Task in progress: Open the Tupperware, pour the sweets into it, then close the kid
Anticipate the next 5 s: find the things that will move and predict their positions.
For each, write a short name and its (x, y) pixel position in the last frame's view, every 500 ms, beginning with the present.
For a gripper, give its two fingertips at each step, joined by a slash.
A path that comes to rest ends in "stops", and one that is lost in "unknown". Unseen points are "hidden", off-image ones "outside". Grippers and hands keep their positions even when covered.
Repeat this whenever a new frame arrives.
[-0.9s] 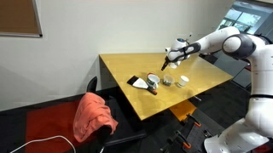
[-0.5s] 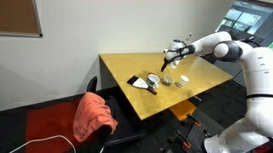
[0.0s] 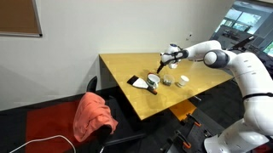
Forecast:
red plastic lid: (152, 76) (152, 76) (152, 76) (152, 76) (152, 76) (152, 76) (153, 76) (153, 76) (154, 76) (155, 73) (158, 71)
gripper: (160, 69)/(158, 73) (160, 69)/(157, 73) (158, 70)/(155, 74) (158, 71)/(155, 75) (159, 72)/(156, 75) (158, 74)/(156, 76) (157, 75)/(156, 75) (157, 75)/(156, 75) (157, 75)/(156, 75) (158, 71)/(158, 71) (161, 69)/(161, 69)

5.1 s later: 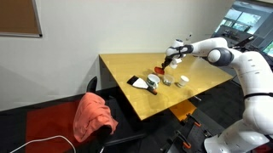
red plastic lid: (159, 71) (166, 71) (171, 74) (172, 75) (171, 75) (169, 75) (168, 76) (169, 76) stops
gripper: (163, 69)/(163, 69) (170, 70)/(170, 70) (177, 73)/(176, 73) (177, 73)/(176, 74) (176, 73)/(175, 73) (172, 74)/(172, 74) (172, 74)/(171, 75) (173, 75)/(173, 75) stops

